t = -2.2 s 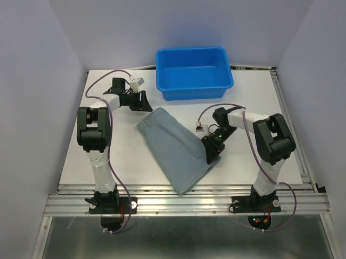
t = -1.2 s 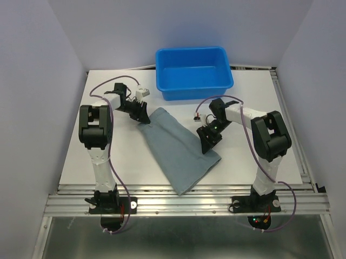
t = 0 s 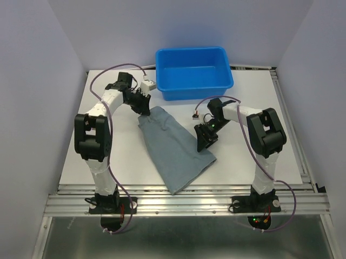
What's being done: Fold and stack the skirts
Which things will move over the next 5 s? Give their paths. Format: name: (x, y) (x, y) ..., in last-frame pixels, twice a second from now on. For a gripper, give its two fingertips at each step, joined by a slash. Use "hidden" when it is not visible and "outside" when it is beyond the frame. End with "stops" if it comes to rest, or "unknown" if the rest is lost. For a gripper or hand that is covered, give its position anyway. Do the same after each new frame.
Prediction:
robot's left gripper: (149, 113)/(150, 114) (136, 117)/(143, 121) (141, 122)/(146, 124) (145, 123)/(145, 123) (145, 117)/(145, 117) (152, 119)/(152, 119) (138, 122)/(147, 126) (147, 125)/(147, 125) (144, 114)/(144, 114) (157, 120)/(157, 120) (172, 134)/(172, 134)
robot's right gripper: (198, 151)/(204, 149) (198, 149)/(204, 146) (191, 133)/(198, 129) (193, 137)/(200, 134) (195, 140)/(202, 136) (196, 140)/(203, 136) (196, 141)/(203, 137) (196, 142)/(203, 139) (197, 133)/(203, 131) (191, 140)/(194, 142) (186, 150)/(186, 150)

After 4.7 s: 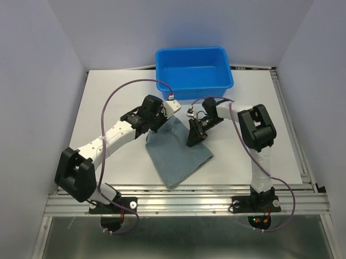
blue-grey denim skirt: (177, 151) (179, 153) (182, 155) (185, 156) stops
robot's left gripper: (159, 122)/(159, 122) (180, 145)/(180, 145) (187, 158)/(190, 170) (174, 140)/(178, 149) (171, 145)/(174, 152) (170, 153)/(170, 156) (165, 141)/(168, 151) (153, 143)/(159, 150) (155, 147)/(158, 151) (156, 148)/(158, 152) (159, 153)/(160, 154)
robot's right gripper: (187, 145)/(189, 146) (185, 149)/(185, 149) (186, 150)/(186, 150) (189, 148)/(192, 148) (196, 146)/(198, 146) (202, 139)/(204, 138) (199, 121)/(206, 120) (190, 120)/(194, 121) (189, 127)/(193, 128) (188, 132)/(190, 132) (189, 131)/(189, 131)

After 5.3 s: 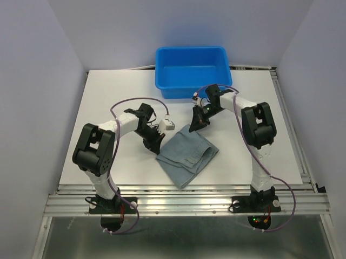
blue-grey denim skirt: (187, 155) (186, 156) (186, 156) (186, 159) (187, 159) (187, 159) (187, 161) (187, 163) (187, 163) (187, 163) (204, 158)
robot's left gripper: (159, 153)/(159, 153) (155, 155)/(155, 155) (150, 153)/(152, 158) (175, 153)/(175, 161) (188, 162)/(187, 170) (188, 170)/(188, 170) (189, 174)/(189, 174) (188, 181)/(186, 186) (174, 149)/(175, 154) (164, 153)/(166, 155) (187, 163)/(187, 165)
robot's right gripper: (190, 132)/(190, 132) (190, 131)/(190, 131) (192, 131)/(192, 131) (191, 136)/(191, 136) (191, 137)/(192, 137) (191, 137)/(192, 137) (192, 139)/(192, 139) (191, 140)/(195, 140) (195, 133)/(200, 131) (203, 161)/(206, 161) (207, 127)/(211, 125)

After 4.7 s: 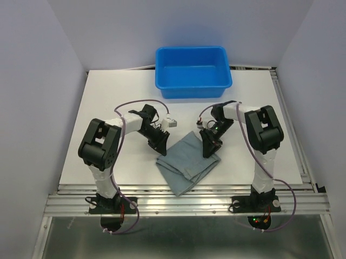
blue-grey denim skirt: (188, 163) (212, 156) (216, 155) (216, 155) (222, 143) (227, 133) (234, 132) (252, 124) (261, 107) (262, 98) (261, 97)
robot's left gripper: (165, 153)/(166, 155) (204, 171)/(204, 174) (196, 136)/(198, 139) (183, 142)/(185, 145) (195, 162)/(196, 166) (175, 122)/(180, 126) (159, 120)/(168, 125) (154, 120)/(166, 129) (151, 117)/(164, 125) (145, 112)/(158, 119) (124, 97)/(141, 104)
robot's right gripper: (205, 157)/(208, 157) (205, 116)/(209, 114) (217, 131)/(223, 128) (225, 150)/(231, 147) (228, 123)/(236, 119) (225, 127)/(237, 124) (223, 141)/(237, 139) (253, 131)/(268, 127) (258, 109)/(273, 106) (254, 101)/(268, 100) (254, 84)/(271, 83)

